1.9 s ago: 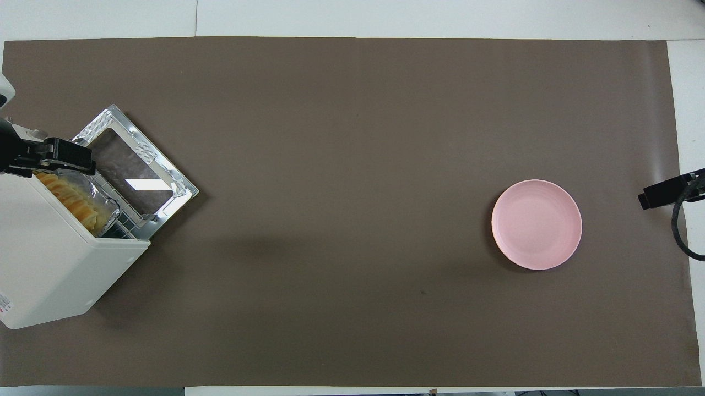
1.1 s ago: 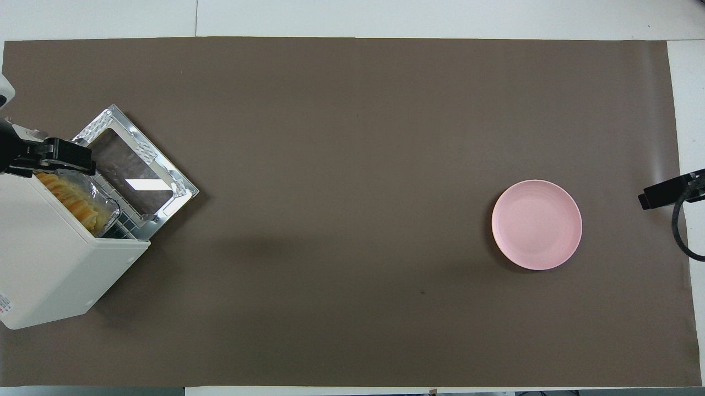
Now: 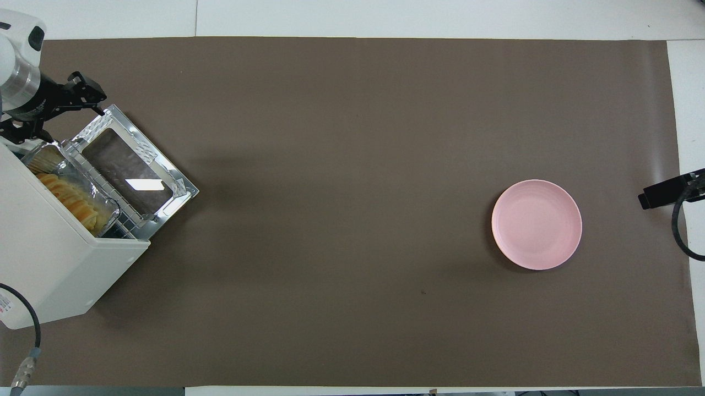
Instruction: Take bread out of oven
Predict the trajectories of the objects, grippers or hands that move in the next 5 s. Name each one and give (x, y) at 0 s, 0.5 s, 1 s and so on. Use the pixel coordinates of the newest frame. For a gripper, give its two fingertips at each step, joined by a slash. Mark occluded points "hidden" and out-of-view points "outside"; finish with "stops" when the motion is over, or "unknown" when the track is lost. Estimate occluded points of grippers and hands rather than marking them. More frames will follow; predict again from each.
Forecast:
foil tray: (69, 194) (69, 194) (68, 194) (66, 195) (65, 196) (77, 192) (97, 186) (160, 191) (231, 198) (302, 205) (310, 206)
golden ridged bread roll: (69, 201) (69, 201) (68, 202) (67, 202) (67, 202) (76, 200) (94, 190) (156, 193) (227, 198) (297, 203) (304, 204)
robot's left gripper: (77, 108)/(35, 137) (87, 122)/(55, 155) (111, 142)/(80, 174) (96, 131)/(63, 164) (109, 154)/(74, 184) (101, 163)/(86, 176) (145, 145)/(144, 145) (295, 159)/(294, 159) (336, 194)/(336, 194) (334, 185)/(314, 189) (176, 153)/(126, 169)
robot's right gripper: outside/(647, 200) outside/(647, 200) outside/(647, 200) outside/(647, 200) outside/(647, 200) outside/(647, 200) outside/(647, 200) outside/(647, 200) (704, 189)/(644, 204) outside/(645, 204) (637, 175)/(578, 190)

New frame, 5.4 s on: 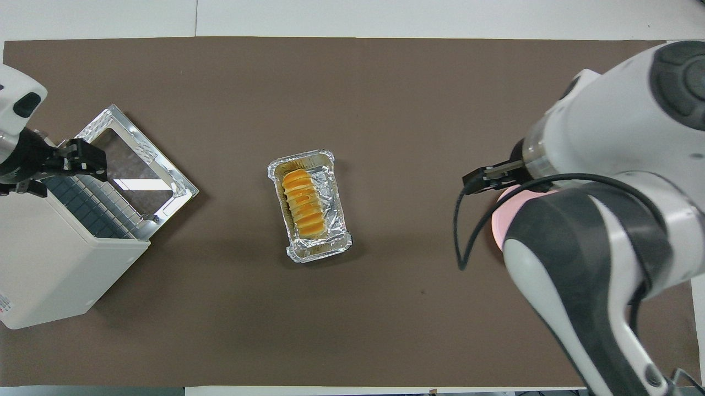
foil tray: (310, 206) (310, 206) (310, 206) (310, 206) (313, 204) (378, 163) (469, 124) (502, 121) stops
golden ridged bread roll: (304, 204) (304, 204) (304, 204) (304, 204) (308, 201) (371, 161) (458, 123) (490, 120) stops
robot's left gripper: (85, 185)/(26, 200) (79, 206)/(17, 219) (77, 209)/(15, 220) (81, 208)/(19, 218) (79, 206)/(18, 216) (79, 205)/(18, 215) stops
robot's right gripper: (496, 173)/(445, 185) (374, 182)/(331, 189) (362, 179)/(323, 185) (349, 190)/(326, 194) (339, 191)/(339, 191) (404, 147)/(403, 147) (503, 109)/(503, 109) (525, 113)/(525, 113) (527, 115)/(525, 115) (550, 115)/(518, 119) (535, 114)/(494, 119)

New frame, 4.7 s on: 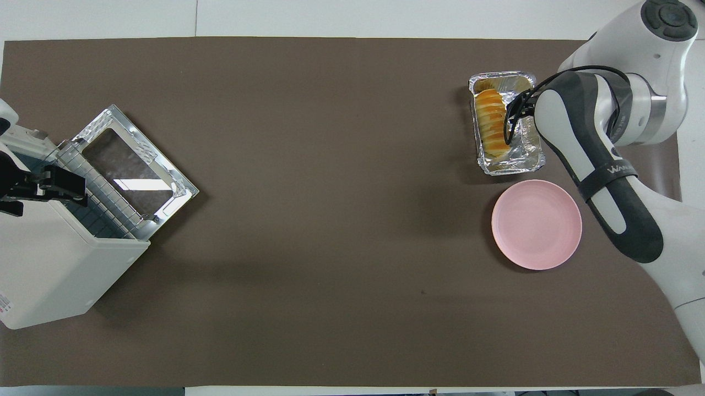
golden ridged bread roll: (492, 123) (492, 123) (493, 123) (500, 123) (516, 124) (532, 142) (537, 200) (531, 218) (525, 226) stops
robot's right gripper: (546, 112)/(505, 117) (531, 115)/(491, 120) (523, 122)/(485, 124) (510, 123)/(496, 123) (519, 118)/(513, 118) (544, 138)/(537, 138) (544, 200)/(537, 200) (534, 224)/(529, 224) (536, 228)/(521, 228) (584, 216)/(539, 220) (658, 196)/(602, 208)

